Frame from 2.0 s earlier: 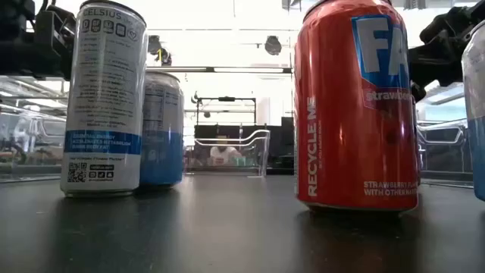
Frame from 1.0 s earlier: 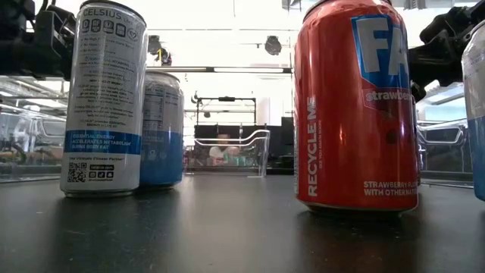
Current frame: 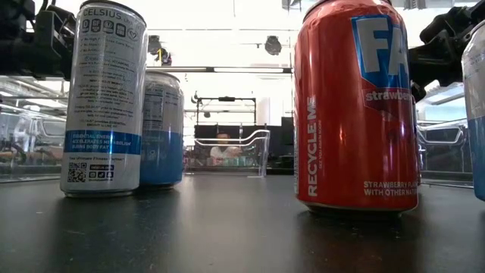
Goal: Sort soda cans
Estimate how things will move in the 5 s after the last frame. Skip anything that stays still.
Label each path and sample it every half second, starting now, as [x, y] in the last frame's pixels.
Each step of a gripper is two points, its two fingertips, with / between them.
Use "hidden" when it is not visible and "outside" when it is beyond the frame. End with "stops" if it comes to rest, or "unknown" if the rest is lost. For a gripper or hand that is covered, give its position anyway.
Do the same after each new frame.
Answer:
robot's right gripper: [386, 69]/[386, 69] [386, 68]/[386, 68] [383, 69]/[383, 69] [381, 63]/[381, 63] [373, 37]/[373, 37] [337, 44]/[337, 44] [377, 50]/[377, 50] [391, 59]/[392, 60] [385, 64]/[397, 70] [373, 66]/[394, 75] [357, 59]/[386, 75]

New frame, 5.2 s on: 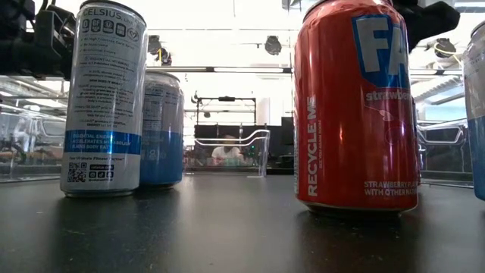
red soda can: [390, 132] [390, 132] [390, 132] [390, 132] [390, 132] [390, 132] [390, 132] hidden [306, 105] hidden hidden
robot's right gripper: [360, 69]/[393, 82] [366, 85]/[399, 95] [361, 83]/[392, 94] [355, 81]/[394, 95] [353, 80]/[398, 96] [357, 104]/[404, 113] [365, 134]/[408, 139] [347, 113]/[381, 122] [292, 90]/[317, 98] [298, 134]/[321, 136] [293, 142]/[320, 142]

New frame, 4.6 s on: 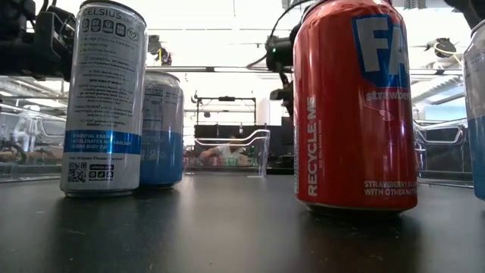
robot's left gripper: [131, 66]/[130, 64] [131, 66]/[130, 64] [131, 66]/[130, 64] [130, 65]/[129, 62] [131, 50]/[130, 47] [128, 58]/[128, 55] [129, 83]/[130, 81] stops
robot's right gripper: [297, 141]/[320, 142] [293, 141]/[322, 141] [293, 117]/[323, 121] [317, 68]/[348, 78] [359, 65]/[392, 68] [398, 67]/[436, 76] [441, 93]/outside [453, 143]/outside outside outside outside

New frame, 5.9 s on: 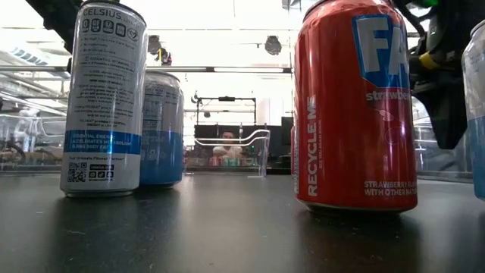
clear plastic bin: [455, 149] [452, 140] [450, 130] [437, 127] [425, 132] [425, 136] [431, 138] [435, 140] stops
clear plastic bin: [32, 144] [32, 144] [32, 144] [32, 144] [32, 144] [32, 144] [32, 144] [32, 144] [32, 144] [32, 137] [36, 134]
robot's left gripper: [128, 84]/[129, 83] [128, 84]/[129, 83] [128, 84]/[129, 83] [128, 84]/[129, 83] [128, 84]/[129, 83] [131, 82]/[132, 80] [130, 84]/[137, 78] [130, 84]/[145, 73] [163, 49]/[173, 22] [192, 10]/outside [225, 21]/outside
robot's right gripper: [440, 162]/[440, 162] [415, 160]/[415, 160] [389, 156]/[389, 156] [358, 150]/[358, 150] [327, 159]/[327, 159] [322, 156]/[334, 158] [312, 88]/[329, 96] [365, 34]/[374, 45] [414, 38]/[416, 45] [407, 65]/[409, 75] [398, 58]/[401, 70]

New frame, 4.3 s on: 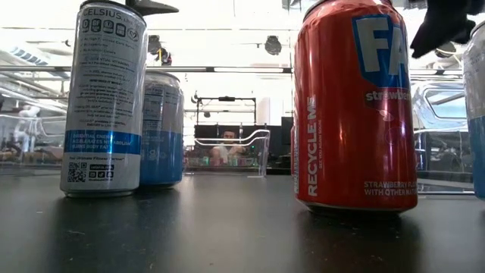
clear plastic bin: [32, 144] [33, 127] [39, 144] stops
robot's left gripper: [183, 10]/outside [218, 11]/outside [233, 44]/[247, 23] [243, 73]/[257, 55] [248, 71]/[264, 56] [245, 74]/[266, 51] [222, 112]/[249, 98] [216, 89]/[240, 74] [164, 83]/[190, 82] [149, 108]/[176, 109] [148, 121]/[175, 122]
robot's right gripper: [413, 60]/[415, 67] [400, 61]/[402, 73] [396, 57]/[399, 69] [396, 56]/[399, 69] [395, 55]/[398, 68] [395, 55]/[399, 68] [392, 53]/[395, 66] [391, 52]/[395, 66] [391, 52]/[395, 66] [390, 49]/[394, 63] [389, 49]/[393, 62]

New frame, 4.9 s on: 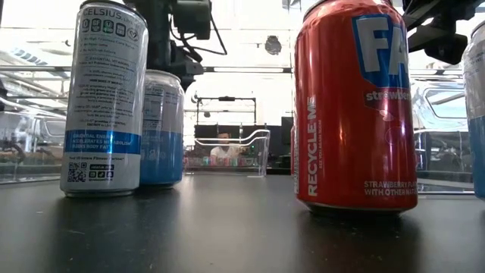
robot's left gripper: [149, 118]/[176, 118] [147, 131]/[174, 131] [145, 130]/[167, 130] [125, 114]/[146, 118] [110, 129]/[134, 132] [106, 129]/[134, 132] [105, 125]/[133, 127] [107, 104]/[137, 100] [100, 85]/[131, 74] [101, 78]/[133, 61] [89, 83]/[125, 68]

